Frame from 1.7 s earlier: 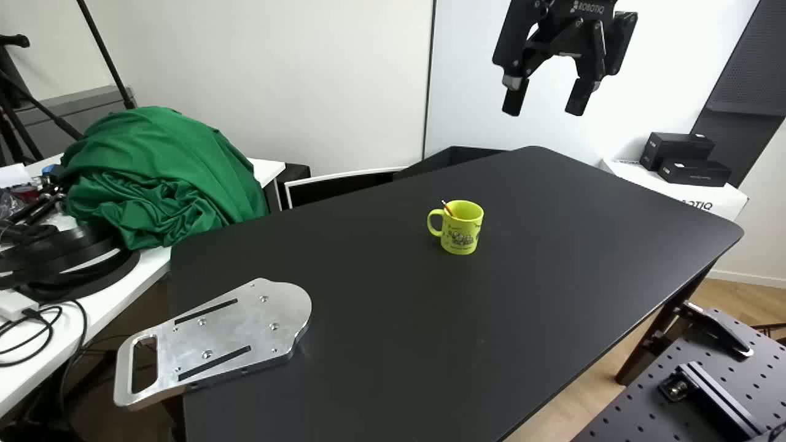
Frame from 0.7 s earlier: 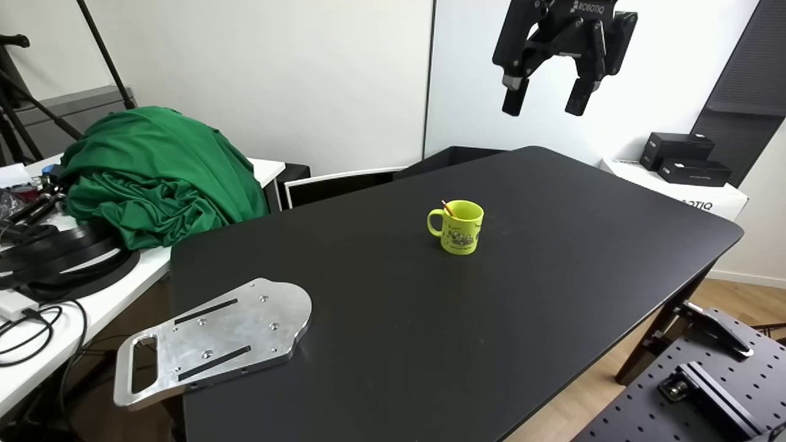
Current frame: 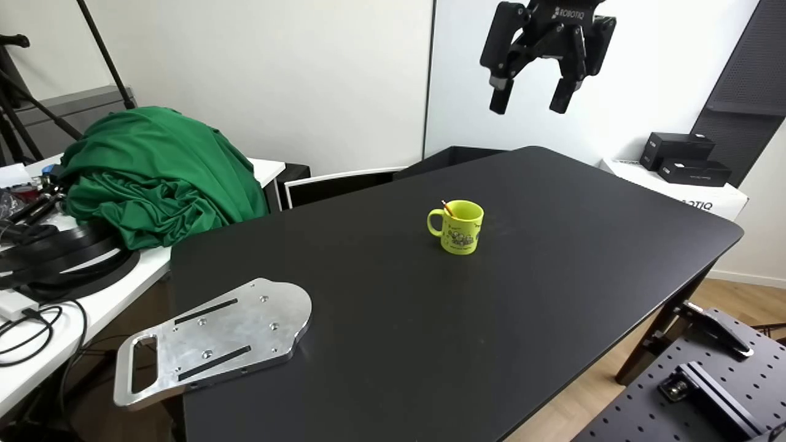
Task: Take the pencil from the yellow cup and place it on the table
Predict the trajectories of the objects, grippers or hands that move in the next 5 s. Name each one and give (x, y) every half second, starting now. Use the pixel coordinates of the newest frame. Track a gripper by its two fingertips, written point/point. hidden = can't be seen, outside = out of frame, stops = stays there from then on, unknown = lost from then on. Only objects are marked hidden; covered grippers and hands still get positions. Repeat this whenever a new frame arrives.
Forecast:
gripper: (554, 110)/(499, 110) (525, 107)/(475, 107) (517, 83)/(471, 81) (507, 82)/(465, 85) (461, 100)/(422, 102) (445, 125)/(405, 127) (459, 160)/(419, 164) (478, 179)/(435, 182) (479, 179)/(436, 182) (477, 178)/(434, 182) (468, 176)/(427, 181)

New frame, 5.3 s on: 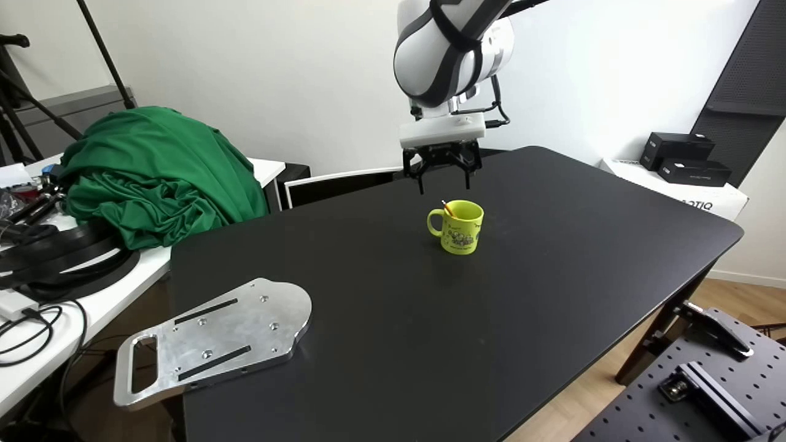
gripper: (465, 186)/(424, 191) (458, 201)/(417, 202) (449, 209)/(410, 206) (451, 211)/(414, 206) (450, 216)/(422, 212) (439, 213)/(430, 212) (434, 207)/(432, 207) (453, 200)/(433, 197) (464, 206)/(428, 201) (457, 214)/(432, 210) (446, 213)/(440, 212)

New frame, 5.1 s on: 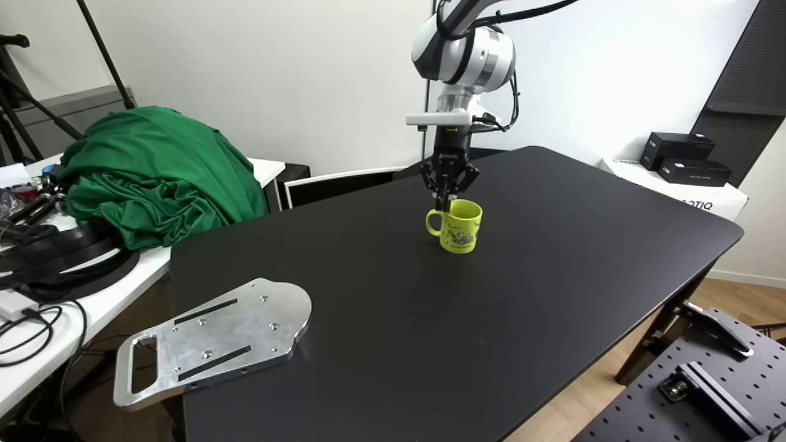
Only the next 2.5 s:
orange pencil: (453, 216) (448, 204) (443, 172) (453, 143) (504, 176) (528, 203)
gripper: (445, 212)/(440, 211) (441, 193)/(437, 192) (436, 156)/(432, 155) (450, 130)/(445, 129) (500, 173)/(495, 172) (524, 207)/(520, 207)

